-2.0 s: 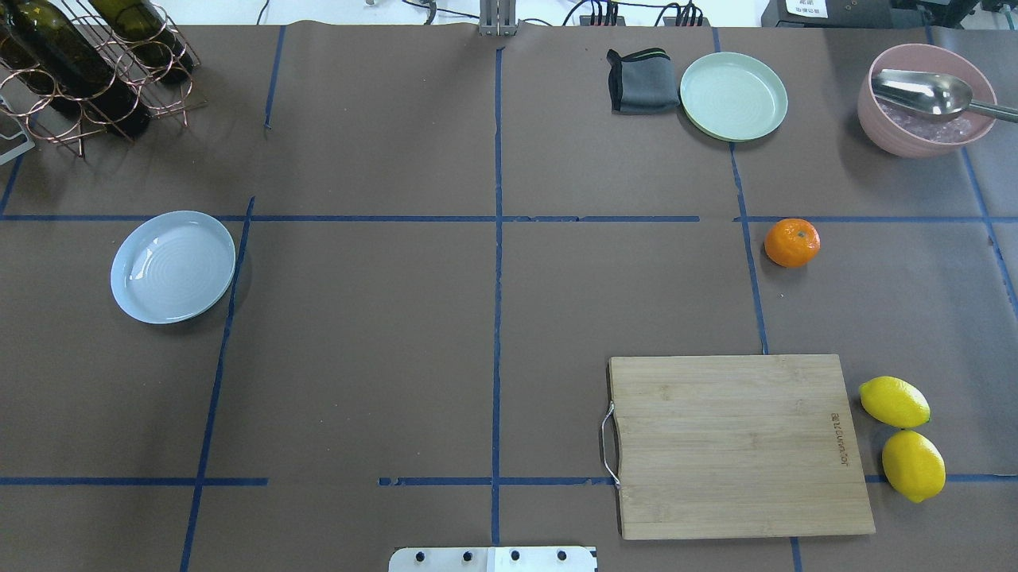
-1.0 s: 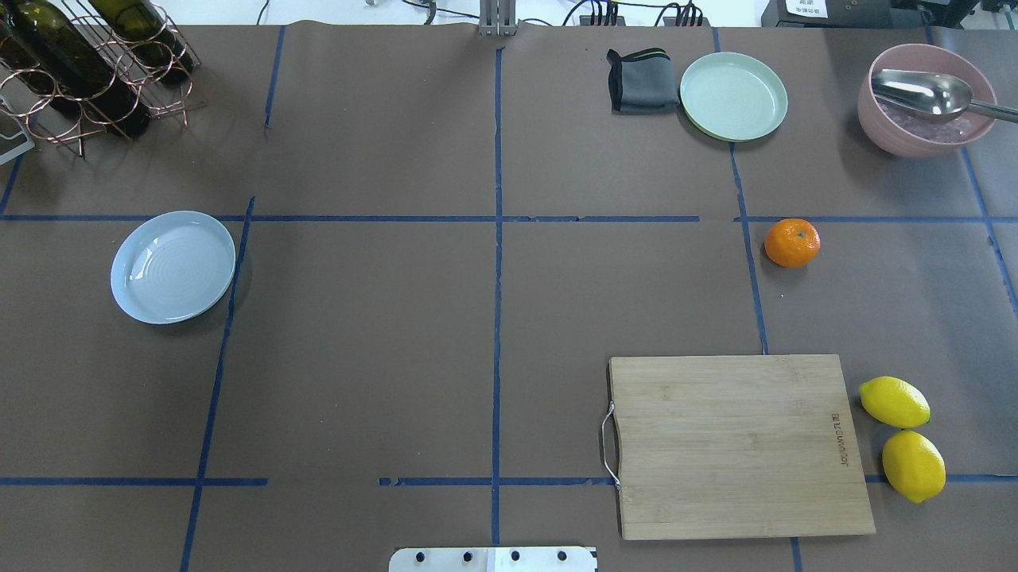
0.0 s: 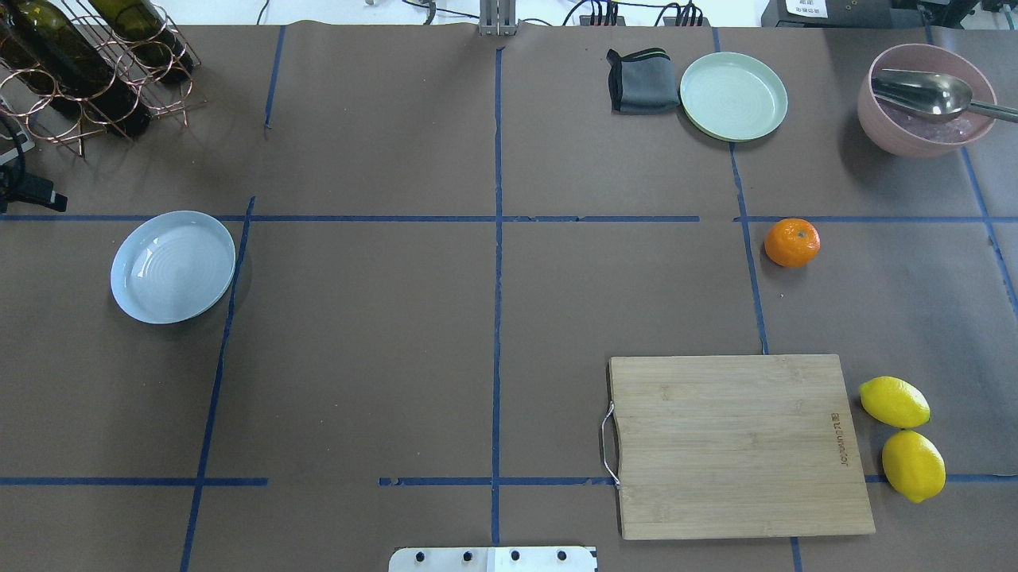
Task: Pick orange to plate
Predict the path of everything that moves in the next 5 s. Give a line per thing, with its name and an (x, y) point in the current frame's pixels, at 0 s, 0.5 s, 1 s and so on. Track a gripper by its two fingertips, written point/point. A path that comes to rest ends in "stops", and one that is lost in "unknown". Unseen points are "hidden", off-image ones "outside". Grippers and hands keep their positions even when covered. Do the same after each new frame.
light blue plate: (173, 267) (173, 267) (173, 267) (173, 267) (174, 267) (182, 268) (189, 268) (189, 268) (189, 268) (192, 268) (206, 263)
robot's left gripper: (2, 206)/(58, 206) (46, 223)/(100, 220) (68, 239)/(121, 236) (84, 248)/(137, 247) (95, 248)/(145, 247) (120, 250)/(142, 250) (137, 246)/(138, 246) (123, 247)/(147, 246) (114, 256)/(166, 255) (123, 268)/(173, 266) (147, 268)/(153, 268)
robot's right gripper: outside (1009, 130)/outside (998, 127)/outside (996, 125)/outside (993, 119)/outside stops

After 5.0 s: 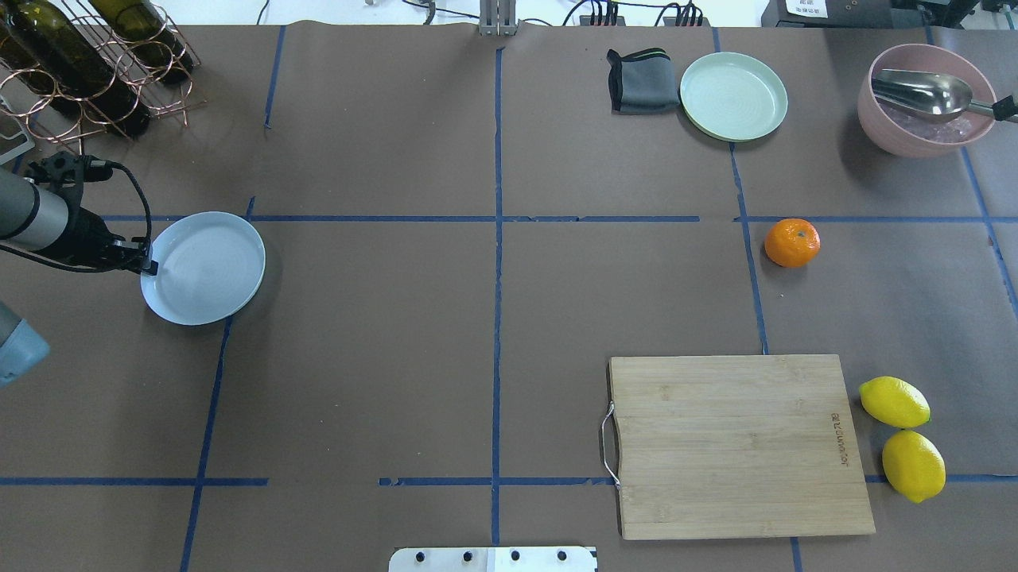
light blue plate: (204, 267) (240, 211) (277, 156) (385, 194) (490, 231) (492, 238) stops
robot's left gripper: (146, 269)/(155, 269) (145, 237)/(146, 237) (215, 165)/(216, 165) (370, 211)/(372, 210) (431, 248)/(432, 248) (408, 242)/(434, 232) (314, 173)/(369, 164) (289, 154)/(345, 149) (283, 157)/(338, 152) (280, 158)/(336, 154) (263, 156)/(321, 154)
robot's right gripper: (989, 115)/outside (983, 108)/outside (932, 105)/(991, 106) (882, 121)/(941, 124) (843, 129)/(902, 134) (822, 142)/(881, 146) (782, 200)/(840, 197) (771, 231)/(827, 226) (766, 241)/(820, 235) (759, 243)/(811, 236) (755, 230)/(797, 224)

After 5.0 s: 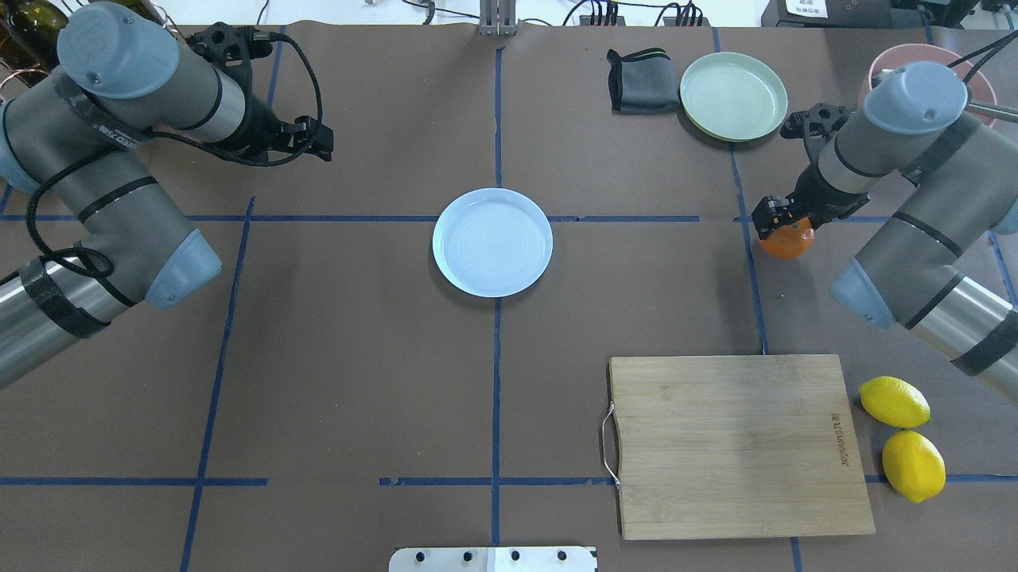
orange: (786, 235) (700, 194) (577, 199) (493, 230) (485, 246) stops
robot's left gripper: (267, 157)/(324, 154) (198, 116)/(261, 122) (135, 69)/(202, 72) (101, 88)/(168, 90) (79, 94)/(147, 96) (17, 112)/(85, 125) outside outside outside outside outside
robot's right gripper: (757, 233)/(799, 227) (680, 188)/(724, 187) (548, 194)/(592, 198) (466, 227)/(511, 229) (464, 239)/(509, 240) (499, 189)/(557, 190) (657, 120)/(720, 112) (872, 107)/(931, 95) (992, 141)/outside outside outside

